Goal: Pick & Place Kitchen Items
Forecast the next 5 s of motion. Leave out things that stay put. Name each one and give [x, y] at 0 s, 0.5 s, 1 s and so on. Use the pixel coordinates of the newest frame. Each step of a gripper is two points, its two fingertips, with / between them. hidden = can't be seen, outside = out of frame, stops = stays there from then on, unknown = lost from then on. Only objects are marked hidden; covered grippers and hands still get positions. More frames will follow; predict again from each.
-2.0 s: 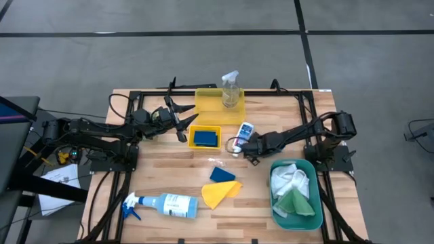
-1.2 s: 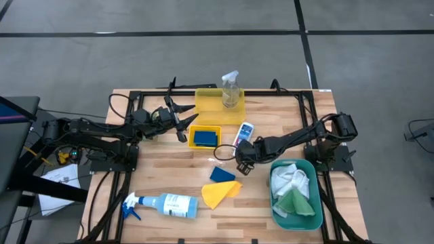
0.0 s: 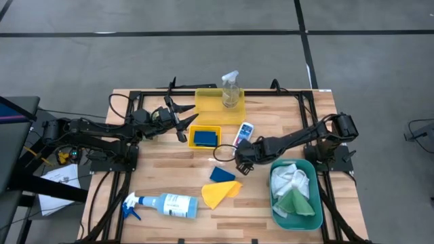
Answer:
robot's right gripper: [244, 158]/[248, 153] [239, 159]/[243, 153] [239, 157]/[243, 151] [244, 159]/[248, 153] [245, 171]/[248, 165] [242, 176]/[246, 170] [243, 174]/[246, 168] [243, 170]/[244, 169] [243, 168]/[243, 168] [244, 173]/[244, 173] [238, 169]/[238, 169]

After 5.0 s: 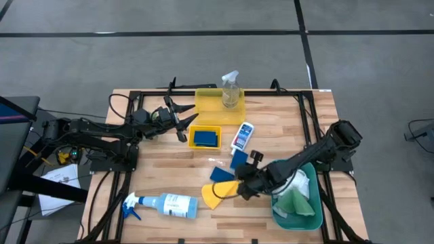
blue sponge: [239, 160] [227, 148] [219, 145] [224, 153] [229, 153] [228, 148] [227, 143] [227, 141] [227, 138] [225, 130] [219, 132]
robot's left gripper: [196, 106]/[199, 113] [177, 85]/[183, 88] [172, 89]/[179, 93] [189, 116]/[191, 124] [209, 130]/[209, 137] [218, 131]/[217, 144] [220, 132]/[220, 142] [220, 131]/[220, 134] [219, 131]/[219, 131] [218, 123]/[218, 123] [212, 115]/[212, 116]
robot's right gripper: [238, 169]/[238, 169] [227, 148]/[227, 148] [218, 151]/[218, 151] [238, 171]/[238, 171] [239, 158]/[239, 158] [238, 153]/[238, 153] [235, 148]/[235, 148] [233, 148]/[233, 148] [230, 147]/[230, 147] [232, 143]/[234, 138] [249, 134]/[259, 125]

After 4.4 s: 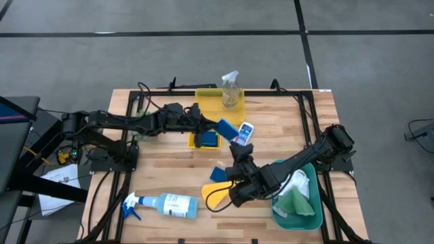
blue sponge: [227, 129] [221, 131] [215, 133] [209, 135] [204, 136] stops
robot's left gripper: [218, 124]/[218, 124] [213, 116]/[213, 116] [206, 122]/[206, 122] [200, 132]/[200, 132] [194, 133]/[194, 133] [198, 136]/[198, 136] [198, 137]/[199, 137] [196, 136]/[200, 136] [193, 132]/[199, 133] [196, 132]/[201, 136] [196, 133]/[200, 137]
robot's right gripper: [230, 145]/[231, 141] [248, 133]/[258, 125] [256, 128]/[267, 120] [258, 124]/[269, 116] stops

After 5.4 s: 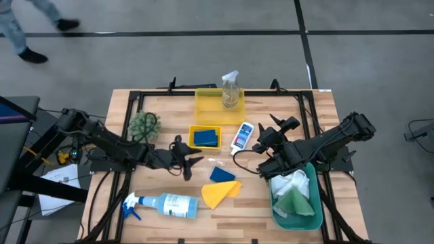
robot's left gripper: [202, 151]/[204, 157] [202, 152]/[204, 158] [203, 166]/[203, 173] [199, 179]/[196, 190] [197, 181]/[195, 192] [200, 181]/[197, 196] [199, 182]/[196, 198] [166, 182]/[165, 196] [139, 192]/[140, 205] [142, 192]/[142, 204] [142, 194]/[142, 206]

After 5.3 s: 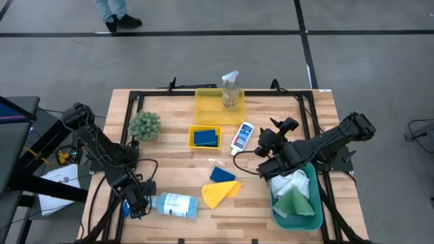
blue spray bottle: [165, 204] [168, 202] [174, 204] [180, 201] [189, 196] [196, 189] [202, 182] [206, 175] [206, 167] [210, 154] [217, 153]
robot's left gripper: [142, 197]/[142, 208] [144, 203]/[144, 209] [151, 206]/[151, 211] [158, 202]/[158, 207] [168, 199]/[166, 204] [177, 188]/[176, 194] [183, 180]/[183, 186] [186, 169]/[185, 175] [185, 150]/[185, 155] [190, 134]/[189, 137] [203, 132]/[200, 134]
robot's right gripper: [261, 127]/[270, 118] [261, 127]/[270, 118] [261, 127]/[270, 118] [261, 127]/[270, 118] [261, 127]/[270, 118] [260, 126]/[269, 117] [260, 128]/[269, 119] [262, 128]/[272, 118] [267, 129]/[277, 119] [266, 131]/[277, 121] [267, 137]/[277, 126]

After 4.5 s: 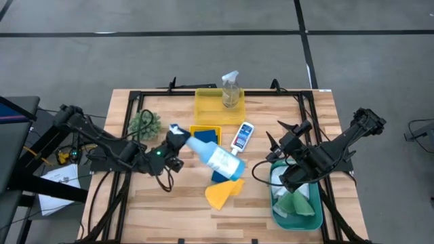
blue spray bottle: [210, 154] [217, 153] [223, 152] [228, 151] [228, 147] [229, 144] [229, 142] [231, 142] [236, 147] stops
robot's left gripper: [190, 134]/[189, 137] [203, 132]/[200, 134] [216, 126]/[213, 126] [227, 138]/[223, 135] [233, 139]/[229, 136] [233, 131]/[229, 127] [230, 130]/[226, 127] [234, 131]/[228, 127] [234, 131]/[226, 126] [214, 104]/[213, 110] [200, 97]/[204, 111]

